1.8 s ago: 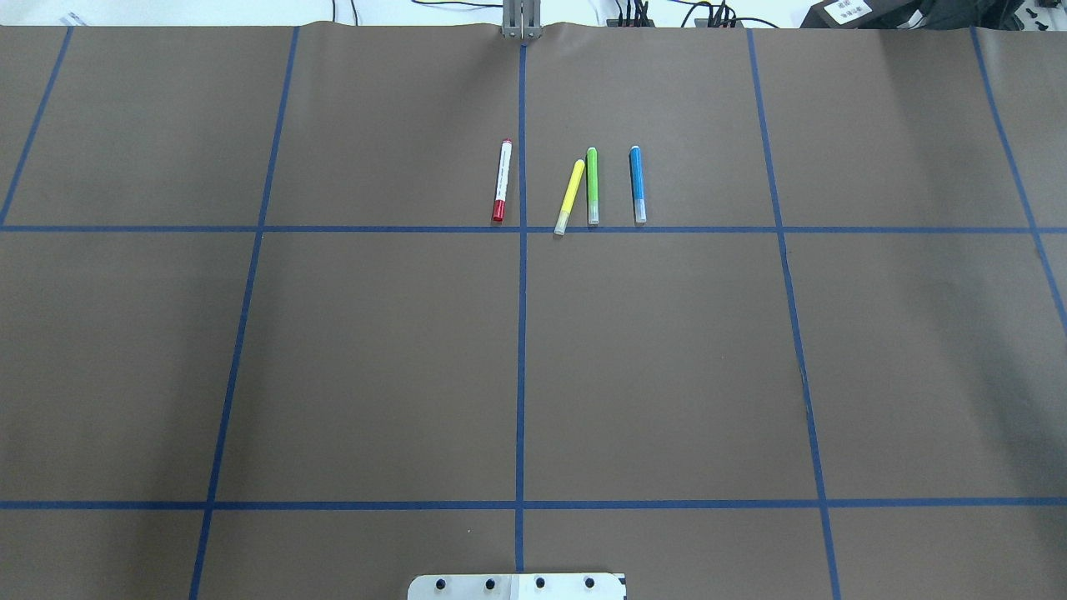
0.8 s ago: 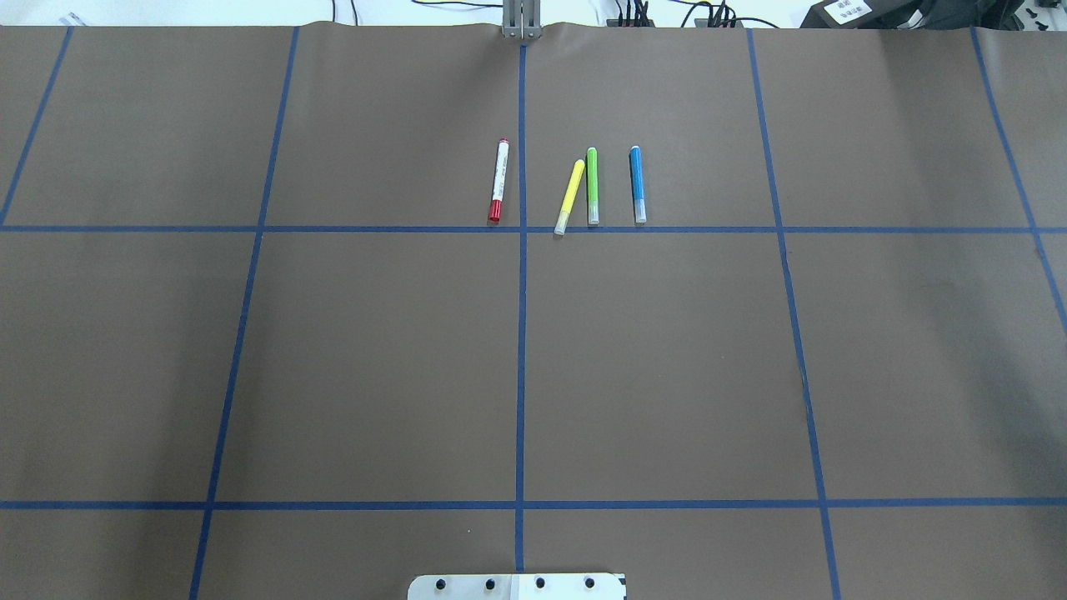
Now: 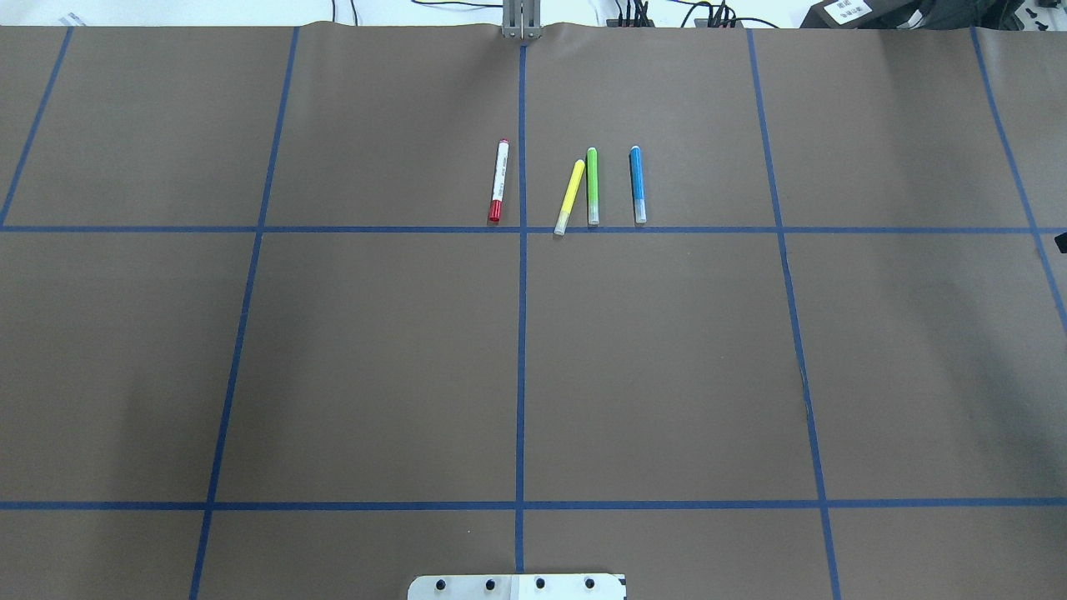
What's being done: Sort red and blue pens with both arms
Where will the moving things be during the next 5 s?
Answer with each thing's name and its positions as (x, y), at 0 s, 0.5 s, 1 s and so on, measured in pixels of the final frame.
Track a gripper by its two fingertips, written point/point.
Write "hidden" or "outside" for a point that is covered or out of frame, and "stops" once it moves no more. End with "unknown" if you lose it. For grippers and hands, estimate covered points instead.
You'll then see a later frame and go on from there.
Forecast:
white pen with red cap: (499, 180) (499, 180) (499, 180) (499, 180) (499, 180) (499, 180) (499, 180) (499, 180) (499, 180) (437, 174) (364, 167)
robot's left gripper: outside (53, 201)/(108, 210) (249, 216)/(309, 218) (392, 210)/(451, 209) (448, 197)/(495, 198) (463, 205)/(505, 207) (474, 207)/(506, 209) (479, 213)/(505, 215) (485, 217)/(501, 219) (478, 197)/(489, 197) (363, 209)/(375, 208)
robot's right gripper: (1059, 238)/outside (947, 241)/(1005, 234) (801, 236)/(860, 238) (705, 236)/(766, 241) (690, 221)/(750, 227) (689, 214)/(749, 222) (692, 214)/(751, 222) (694, 215)/(753, 223) (696, 216)/(754, 224) (682, 208)/(740, 216) (650, 193)/(707, 202)

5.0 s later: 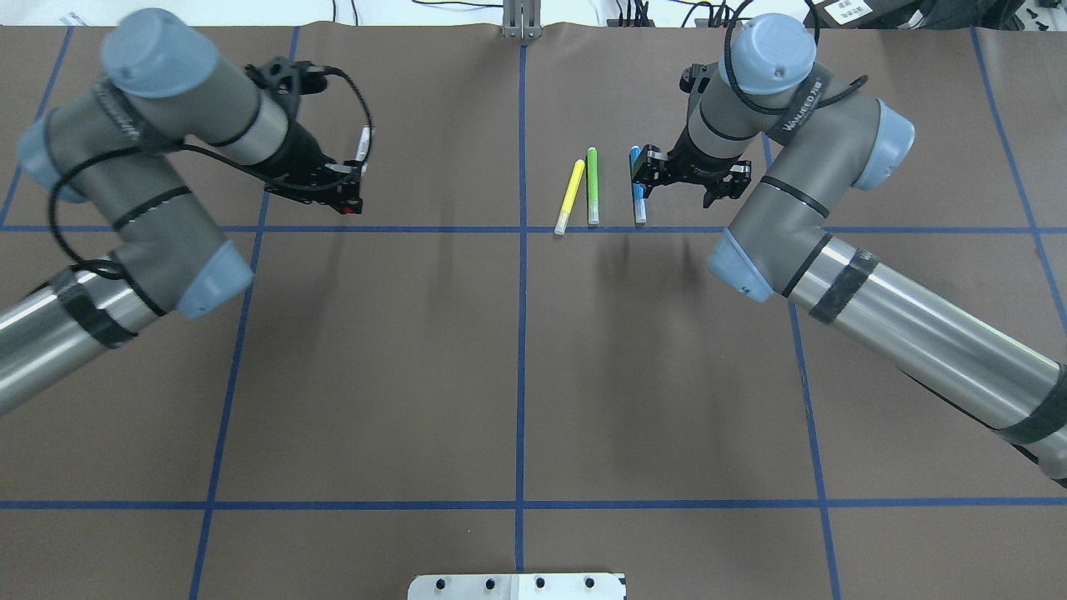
white pen with red cap: (358, 167) (243, 172) (162, 173) (147, 170) hidden hidden hidden hidden hidden hidden hidden
blue pen: (637, 185) (637, 185) (637, 185) (648, 182) (687, 172) (726, 161) (754, 158) stops
robot's left gripper: (352, 209)/(364, 208) (202, 222)/(214, 219) (147, 226)/(158, 223) (127, 226)/(138, 222) (35, 275)/(46, 271) outside outside outside outside outside outside
robot's right gripper: (648, 193)/(704, 201) (627, 200)/(673, 205) (627, 205)/(657, 208) (632, 210)/(649, 212) (645, 182)/(656, 184) (703, 170)/(713, 174) (748, 183)/(758, 187) stops

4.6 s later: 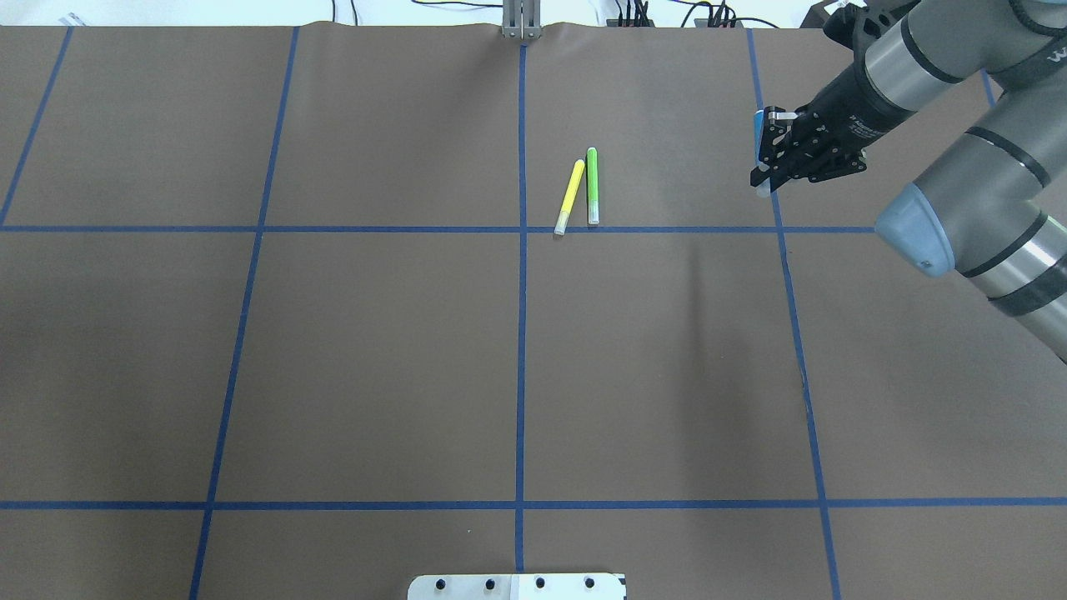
blue pen: (760, 153) (760, 153) (761, 154) (765, 158) (771, 164) (778, 171) (806, 193) (864, 220) (927, 225) (995, 215) (1064, 212)
robot's right gripper: (753, 178)/(763, 182) (751, 177)/(762, 181) (751, 179)/(761, 183) (756, 184)/(767, 188) (761, 188)/(772, 192) (765, 191)/(776, 195) (795, 212)/(805, 217) (862, 251)/(872, 257) (909, 248)/(920, 252) (994, 241)/(1005, 243) outside

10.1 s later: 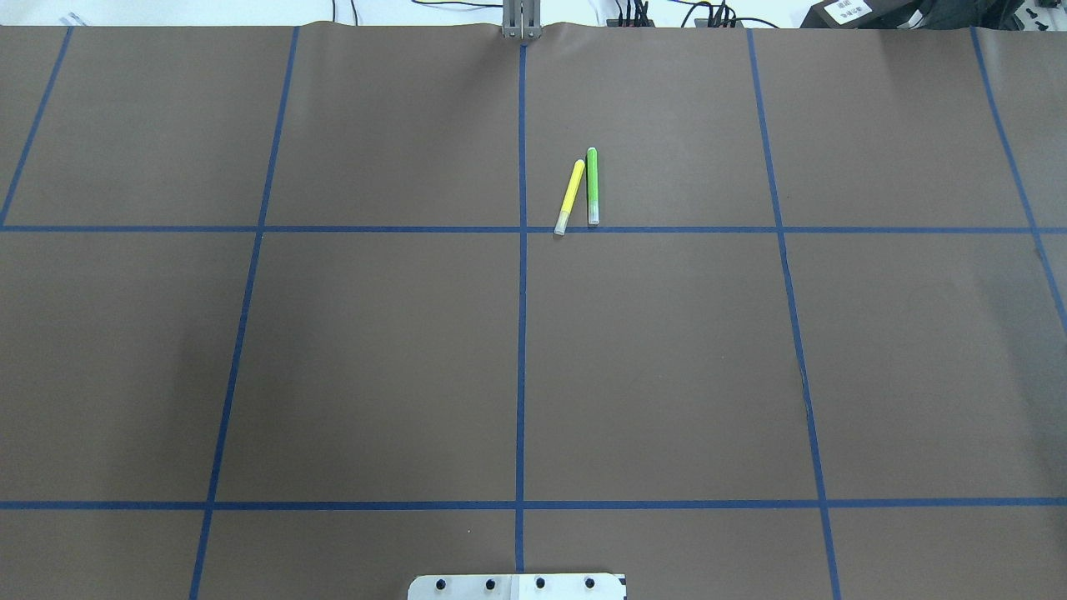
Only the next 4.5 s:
robot's right gripper: outside outside outside outside outside outside (1064, 203)/outside (1062, 204)/outside stops

